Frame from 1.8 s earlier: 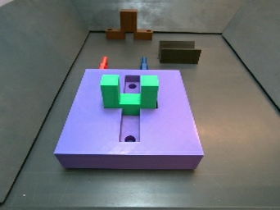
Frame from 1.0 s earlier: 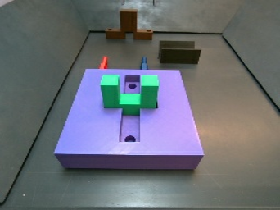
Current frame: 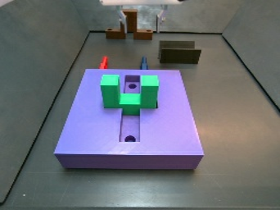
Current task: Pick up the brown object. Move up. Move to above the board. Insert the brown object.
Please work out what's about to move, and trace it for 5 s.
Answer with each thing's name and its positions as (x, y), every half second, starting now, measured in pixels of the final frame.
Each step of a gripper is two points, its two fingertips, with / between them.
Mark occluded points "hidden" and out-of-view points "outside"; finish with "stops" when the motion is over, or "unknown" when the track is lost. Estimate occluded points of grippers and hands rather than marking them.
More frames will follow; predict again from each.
gripper: (157, 31)/(127, 32) (159, 44)/(128, 44) (155, 47)/(126, 47) (144, 24)/(115, 24) outside outside (138, 3)/(115, 0) (140, 10)/(117, 7) (139, 17)/(117, 14) (139, 22)/(118, 19) (135, 19)/(122, 18)

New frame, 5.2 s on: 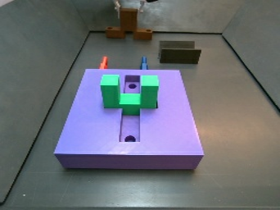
brown T-shaped block: (129, 26) (126, 25) (125, 26) (123, 21) (123, 13) hidden hidden hidden hidden (175, 0) (168, 3)
gripper: (133, 19)/(124, 18) (130, 18)/(121, 17) (129, 19)/(119, 18) (130, 14)/(120, 13) outside outside outside outside outside outside outside

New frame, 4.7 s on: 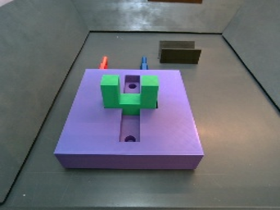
brown T-shaped block: (175, 0) (164, 4) (153, 8) (144, 16) (140, 28) (135, 42) (132, 60) (130, 77) (130, 87) (132, 92) (133, 97)
gripper: outside outside outside outside outside (138, 7)/outside (133, 41)/(135, 31) (131, 59)/(133, 48) (130, 78)/(132, 66) (136, 81)/(138, 69) (137, 81)/(139, 69)

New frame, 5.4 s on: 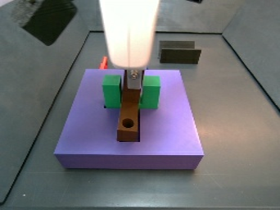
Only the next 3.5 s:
brown T-shaped block: (131, 96) (129, 94) (136, 96) (126, 91) (127, 89) (126, 91) (125, 95) (130, 98)
gripper: (134, 81)/(136, 69) (132, 78)/(133, 67) (138, 78)/(138, 66) (124, 76)/(127, 63) (125, 73)/(128, 61) (124, 74)/(126, 62) (124, 80)/(126, 67) (133, 86)/(134, 74)

